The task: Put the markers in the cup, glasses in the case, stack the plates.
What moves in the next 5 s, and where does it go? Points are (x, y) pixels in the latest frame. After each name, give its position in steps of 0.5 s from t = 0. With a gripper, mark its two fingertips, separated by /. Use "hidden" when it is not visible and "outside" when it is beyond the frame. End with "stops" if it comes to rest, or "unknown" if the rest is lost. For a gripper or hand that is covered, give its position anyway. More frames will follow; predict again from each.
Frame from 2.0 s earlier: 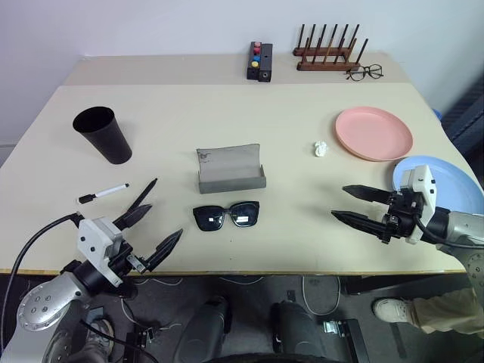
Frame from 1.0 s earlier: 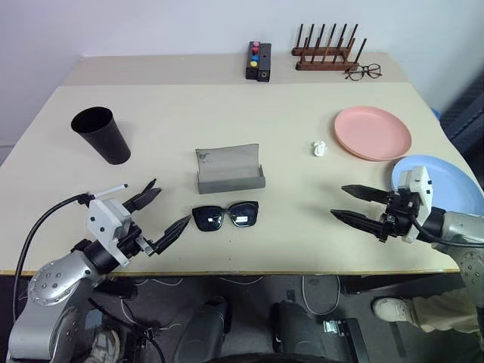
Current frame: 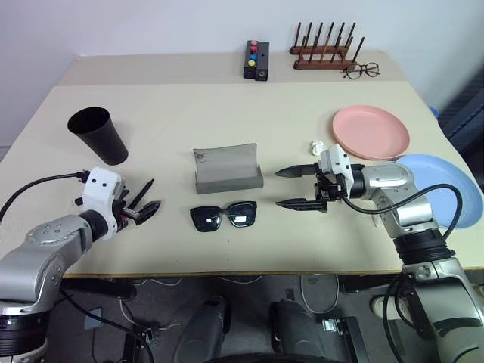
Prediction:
black pen with red cap: (133, 202) (135, 203) (143, 184) (119, 129) (38, 64) (29, 66) (24, 74) (39, 82) hidden hidden hidden
white marker with black cap: (99, 195) (101, 194) (101, 194) hidden (99, 194) (97, 195) (95, 196) (93, 197) (93, 197) (94, 197) (88, 200)
gray glasses case: (228, 169) (228, 169) (228, 169) (228, 169) (228, 169) (226, 169) (224, 169) (222, 169) (222, 169) (222, 169) (217, 169)
blue plate: (436, 191) (438, 191) (437, 191) (436, 191) (436, 191) (433, 189) (431, 187) (428, 185) (428, 185) (430, 185) (423, 181)
left gripper: (129, 190)/(160, 201) (135, 196)/(154, 201) (146, 180)/(149, 181) (119, 127)/(123, 128) (34, 63)/(39, 61) (23, 62)/(29, 60) (17, 70)/(24, 67) (35, 80)/(42, 78) (33, 92)/(74, 81) (29, 76)/(71, 62) (92, 106)/(127, 123)
right gripper: (275, 174)/(275, 203) (274, 171)/(275, 201) (271, 164)/(271, 195) (262, 144)/(260, 175) (247, 115)/(243, 144) (246, 120)/(240, 149) (245, 125)/(239, 154) (245, 129)/(239, 157) (248, 126)/(241, 154) (249, 126)/(242, 154) (260, 134)/(254, 160)

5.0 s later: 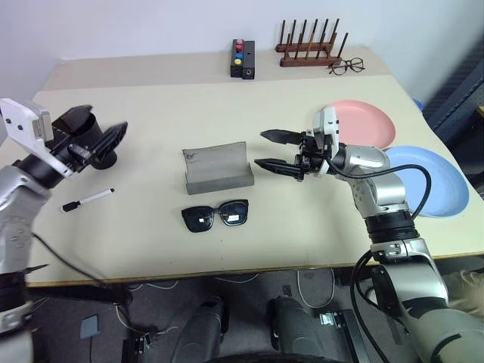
white marker with black cap: (88, 200) (88, 199) (88, 199) (88, 200) (88, 200) (120, 180) (172, 122) (98, 55) (10, 66) (13, 85) (42, 107)
left gripper: (92, 106)/(127, 123) (107, 157)/(126, 182) (91, 173)/(105, 200) (88, 185)/(98, 210) (92, 191)/(98, 206) (123, 176)/(127, 181) (171, 118)/(175, 122) (93, 50)/(99, 49) (2, 55)/(6, 51) (6, 75)/(10, 71) (37, 104)/(43, 100)
right gripper: (260, 134)/(254, 160) (260, 163)/(262, 192) (255, 160)/(258, 190) (252, 157)/(254, 187) (253, 154)/(254, 185) (256, 151)/(255, 181) (255, 142)/(253, 172) (247, 127)/(243, 156) (242, 123)/(237, 152) stops

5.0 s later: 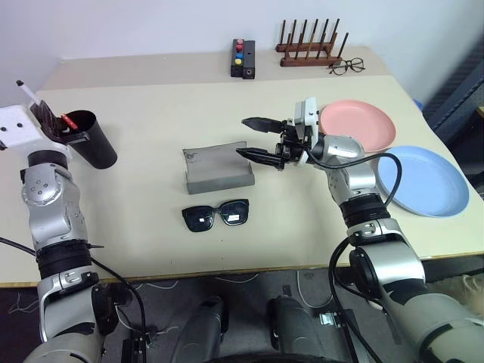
black pen with red cap: (81, 135) (81, 135) (81, 135) (81, 135) (82, 134) (82, 134) (82, 134) (87, 132) (91, 131) stops
gray glasses case: (218, 169) (218, 169) (218, 169) (218, 169) (218, 169) (218, 169) (218, 169) (221, 167) (226, 161) stops
left gripper: (37, 104)/(43, 100) (40, 104)/(46, 101) (42, 105)/(49, 101) (45, 106)/(51, 102) (34, 100)/(59, 94) (44, 95)/(77, 90) (139, 138)/(156, 150) (201, 181)/(205, 206) (207, 170)/(208, 192) (203, 158)/(204, 180) (201, 159)/(203, 178)
right gripper: (241, 121)/(235, 150) (242, 123)/(236, 152) (242, 123)/(236, 152) (240, 122)/(234, 150) (240, 120)/(234, 150) (245, 123)/(239, 152) (268, 141)/(262, 169) (289, 163)/(281, 190) (297, 171)/(288, 197) (298, 169)/(288, 194) (305, 173)/(295, 198)

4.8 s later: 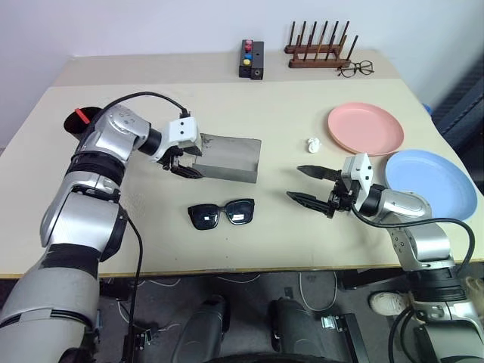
gray glasses case: (228, 159) (223, 161) (219, 163) (217, 167) (203, 171) stops
left gripper: (202, 154)/(203, 176) (200, 166)/(202, 180) (198, 177)/(200, 183) (193, 183)/(197, 189) (180, 187)/(184, 194) (181, 186)/(182, 200) (194, 179)/(193, 198) (214, 181)/(212, 204) (227, 196)/(227, 219) (225, 203)/(225, 227) (227, 209)/(229, 215)
right gripper: (296, 167)/(286, 192) (318, 181)/(308, 206) (339, 195)/(330, 221) (340, 194)/(330, 220) (339, 193)/(329, 219) (336, 192)/(327, 219) (335, 191)/(326, 217) (334, 192)/(325, 218) (333, 196)/(323, 221) stops

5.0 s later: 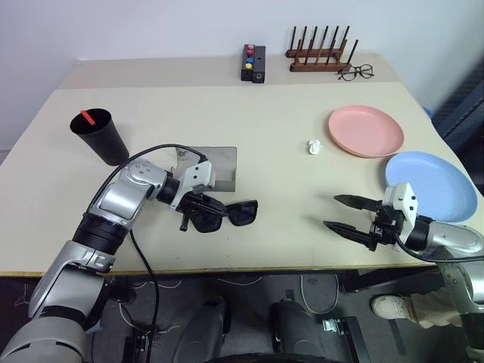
gray glasses case: (204, 169) (202, 170) (201, 170) (201, 170) (201, 170) (201, 170) (201, 170) (201, 170) (198, 179) (199, 182) (200, 185)
black sunglasses: (223, 216) (225, 172) (205, 149) (195, 157) (196, 169) (200, 173) (202, 173) (202, 173) hidden hidden hidden
left gripper: (227, 209)/(229, 215) (226, 168)/(228, 173) (208, 146)/(209, 151) (198, 154)/(200, 159) (199, 166)/(201, 172) (200, 164)/(199, 183) (201, 136)/(200, 152) (193, 116)/(194, 119) (198, 160)/(199, 163) (221, 154)/(228, 171) (244, 147)/(256, 178)
right gripper: (333, 197)/(323, 222) (328, 189)/(318, 214) (320, 180)/(311, 206) (314, 173)/(306, 201) (312, 171)/(304, 200) (312, 172)/(304, 200) (313, 170)/(304, 198) (313, 167)/(303, 195) (313, 166)/(303, 194) (338, 163)/(323, 185) (364, 159)/(343, 176)

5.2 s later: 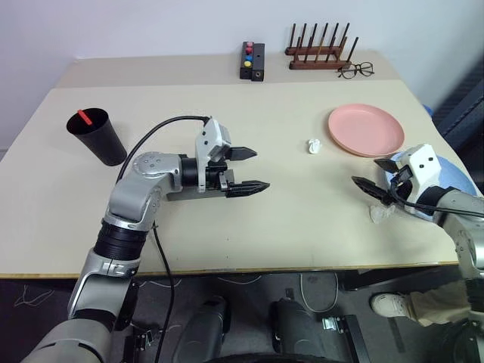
black pen with red cap: (95, 131) (95, 131) (95, 131) (95, 131) (94, 131) (93, 132) (91, 133) (93, 147) (93, 150) stops
gray glasses case: (200, 186) (200, 186) (200, 186) (199, 186) (199, 186) (198, 186) (196, 187) (194, 196) stops
blue plate: (431, 187) (431, 187) (432, 186) (421, 166) (408, 140) (391, 115) (365, 108) (338, 129) (335, 129) stops
left gripper: (258, 154)/(270, 185) (274, 160)/(287, 193) (272, 169)/(281, 205) (273, 170)/(281, 205) (272, 168)/(281, 203) (270, 166)/(280, 202) (258, 168)/(270, 202) (252, 167)/(265, 201) (243, 158)/(260, 188) (224, 142)/(247, 167) (219, 138)/(243, 163)
right gripper: (374, 160)/(352, 177) (397, 168)/(372, 179) (387, 179)/(368, 186) (380, 164)/(366, 170) (374, 146)/(365, 151) (361, 128)/(357, 132) (336, 123)/(333, 127) (325, 132)/(320, 134) (338, 119)/(319, 130) (336, 118)/(313, 137) (334, 117)/(310, 136)

